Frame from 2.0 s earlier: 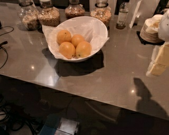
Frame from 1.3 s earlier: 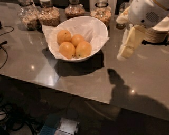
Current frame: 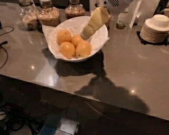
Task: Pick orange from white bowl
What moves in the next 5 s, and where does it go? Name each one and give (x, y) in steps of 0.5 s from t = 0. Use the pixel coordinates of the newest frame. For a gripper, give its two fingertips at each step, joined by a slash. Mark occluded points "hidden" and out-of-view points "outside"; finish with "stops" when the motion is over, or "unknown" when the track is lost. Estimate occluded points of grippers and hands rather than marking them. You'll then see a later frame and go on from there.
robot gripper: (83, 37)/(89, 17) (78, 39)/(85, 19) (72, 41)/(81, 22) (69, 43)/(79, 25) (68, 45)/(79, 29) (67, 47)/(80, 32) (67, 49)/(81, 35) (67, 51)/(83, 38) (69, 53)/(85, 40) (71, 55)/(87, 42) (74, 57)/(89, 43)

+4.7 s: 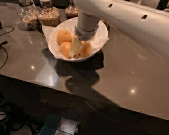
orange: (84, 50) (84, 50) (84, 49) (84, 49) (84, 49) (84, 50) (82, 49) (83, 49) (84, 48) (83, 45) (82, 38)
robot gripper: (71, 56)/(87, 42) (75, 58)/(89, 43) (76, 59)/(90, 44) (74, 58)/(88, 44) (74, 58)/(88, 44) (74, 58)/(88, 44) (76, 59)/(88, 46) (77, 58)/(87, 46) (77, 57)/(87, 45) (75, 52)/(84, 40) (75, 44)/(83, 33)

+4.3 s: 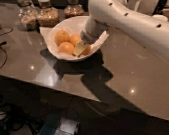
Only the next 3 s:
orange: (83, 47) (82, 40) (84, 32) (86, 26) (94, 28) (105, 35) (116, 42)
robot gripper: (75, 55)/(84, 42) (75, 47)/(83, 35) (77, 39)/(86, 25) (79, 38)/(87, 14) (88, 43)/(92, 14) (101, 51)/(101, 19) (114, 59)/(109, 25)

